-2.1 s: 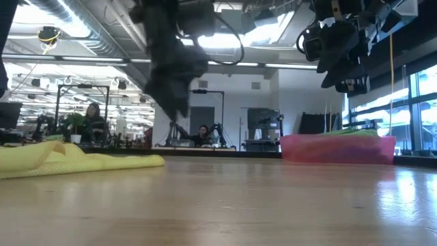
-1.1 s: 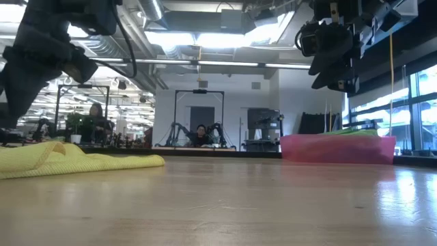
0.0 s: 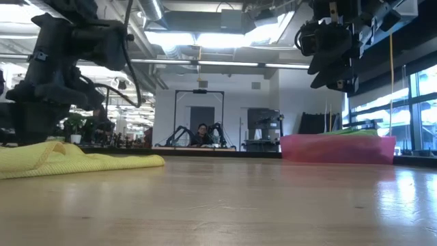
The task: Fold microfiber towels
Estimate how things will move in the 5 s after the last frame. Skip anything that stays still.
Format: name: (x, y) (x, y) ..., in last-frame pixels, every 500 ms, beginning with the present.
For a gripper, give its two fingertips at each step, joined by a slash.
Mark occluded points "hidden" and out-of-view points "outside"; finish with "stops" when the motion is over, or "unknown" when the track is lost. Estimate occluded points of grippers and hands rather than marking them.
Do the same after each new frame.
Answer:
yellow microfiber towel: (56, 161) (56, 161) (56, 161) (56, 161) (57, 158) (62, 148) (101, 148) (149, 152) (172, 151) (172, 159) (176, 163)
robot's left gripper: (24, 150)/(31, 153) (31, 154)/(41, 156) (23, 157)/(33, 159) (29, 152)/(37, 154) (32, 152)/(32, 152) (95, 121)/(95, 121) (205, 41)/(205, 41) (241, 87)/(241, 87) (254, 86)/(254, 86) (253, 88)/(254, 88) (245, 95)/(256, 80)
robot's right gripper: (310, 74)/(313, 87) (310, 74)/(313, 87) (310, 74)/(313, 87) (310, 75)/(313, 87) (310, 75)/(312, 87) (310, 75)/(312, 87) (308, 73)/(310, 86) (322, 65)/(323, 80) (328, 65)/(330, 79) (317, 62)/(320, 77) (311, 63)/(314, 77)

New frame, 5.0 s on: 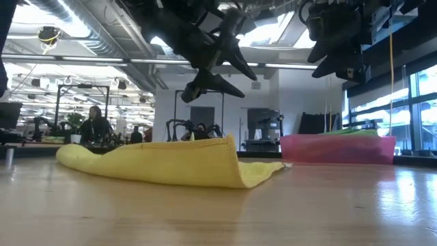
yellow microfiber towel: (176, 163) (176, 163) (176, 163) (185, 164) (248, 163) (263, 163) stops
robot's left gripper: (245, 95)/(256, 80) (147, 129)/(154, 128) (113, 131)/(115, 131) (113, 131)/(115, 131) (116, 132)/(118, 131) (153, 132)/(156, 130) (164, 137)/(165, 131) (160, 143)/(157, 140) (162, 155)/(160, 151) (164, 160)/(162, 157) (162, 157)/(162, 153)
robot's right gripper: (311, 63)/(314, 77) (282, 93)/(286, 106) (251, 116)/(254, 125) (270, 168)/(272, 171) (298, 166)/(298, 164) (275, 117)/(277, 124) (284, 96)/(284, 105) (284, 96)/(284, 105) (273, 91)/(274, 99) stops

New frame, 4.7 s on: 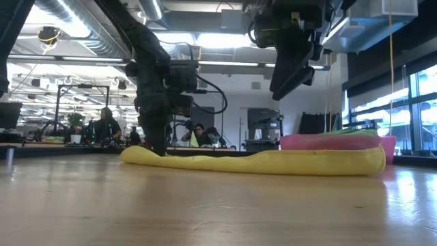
yellow microfiber towel: (263, 163) (262, 163) (258, 163) (244, 159) (230, 156) (219, 152) (212, 146) (205, 139) (202, 134) (201, 131) (206, 133)
robot's left gripper: (163, 161)/(162, 157) (161, 151)/(160, 148) (134, 151)/(134, 151) (115, 123)/(115, 123) (85, 117)/(85, 117) (122, 92)/(122, 92) (144, 58)/(144, 58) (153, 56)/(153, 56) (147, 46)/(147, 46) (153, 46)/(153, 46) (151, 44)/(151, 44)
robot's right gripper: (274, 92)/(276, 100) (274, 92)/(276, 100) (274, 92)/(276, 100) (273, 92)/(274, 99) (281, 90)/(281, 98) (280, 50)/(277, 65) outside/(252, 26) (156, 23)/(167, 52) (157, 50)/(168, 69) (136, 54)/(151, 76) (145, 69)/(146, 70)

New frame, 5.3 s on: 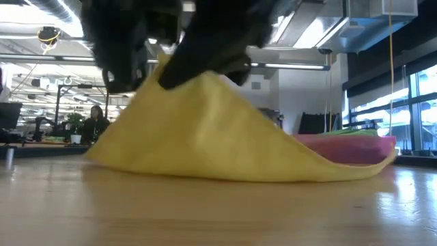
yellow microfiber towel: (213, 137) (231, 138) (249, 139) (247, 128) (239, 119) (232, 111) (233, 109) (237, 109) (238, 109) (240, 110) (258, 105)
robot's left gripper: (131, 79)/(131, 79) (57, 129)/(47, 126) (55, 153)/(31, 149) (73, 146)/(48, 144) (57, 162)/(31, 162) (74, 163)/(50, 164) (68, 163)/(44, 164) (65, 164)/(40, 164) (70, 166)/(46, 168) (81, 165)/(60, 167) (52, 167)/(51, 167)
robot's right gripper: (165, 84)/(165, 84) (210, 89)/(210, 89) (221, 99)/(222, 100) (212, 72)/(213, 73) (209, 40)/(209, 41) (205, 18)/(206, 19) (215, 23)/(215, 23) (224, 22)/(224, 22) (225, 21)/(225, 21) (228, 24)/(229, 24) (261, 9)/(262, 9)

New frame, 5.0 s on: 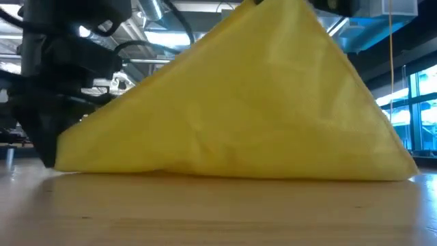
yellow microfiber towel: (258, 105) (290, 103) (305, 118) (313, 133) (315, 148) (317, 153) (314, 161) (309, 171) stops
robot's left gripper: (52, 167)/(51, 167) (111, 89)/(111, 89) (128, 77)/(128, 77) (195, 107)/(195, 107) (209, 113)/(209, 113) (217, 122)/(217, 122) (221, 120)/(221, 120) (222, 121)/(222, 120) (202, 124)/(201, 121) (201, 114)/(203, 109) (179, 99)/(184, 90)
robot's right gripper: (261, 9)/(262, 9) outside outside outside (409, 118)/(409, 118) (421, 137)/(421, 137) (421, 147)/(422, 146) (422, 147)/(423, 145) (401, 107)/(406, 113) outside/(420, 136) outside

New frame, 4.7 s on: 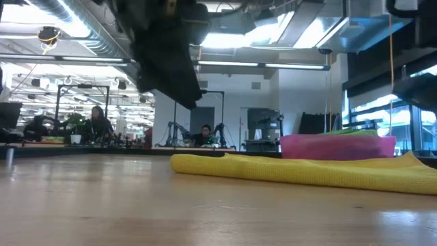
yellow microfiber towel: (309, 171) (312, 172) (314, 172) (314, 154) (283, 139) (282, 139) stops
robot's left gripper: (194, 107)/(197, 100) (172, 97)/(178, 87) (180, 96)/(186, 86) (230, 41)/(234, 28) (222, 49)/(224, 35) (241, 58)/(237, 35) (255, 81)/(254, 65) (260, 102)/(263, 87) (266, 91)/(269, 82) (258, 96)/(259, 95) (251, 105)/(251, 105)
robot's right gripper: outside outside outside (345, 126)/(344, 126) (272, 86)/(271, 87) (264, 86)/(263, 87) (262, 85)/(261, 86) (261, 83)/(260, 84) (261, 83)/(260, 84) (262, 84)/(261, 85) (322, 105)/(304, 121)

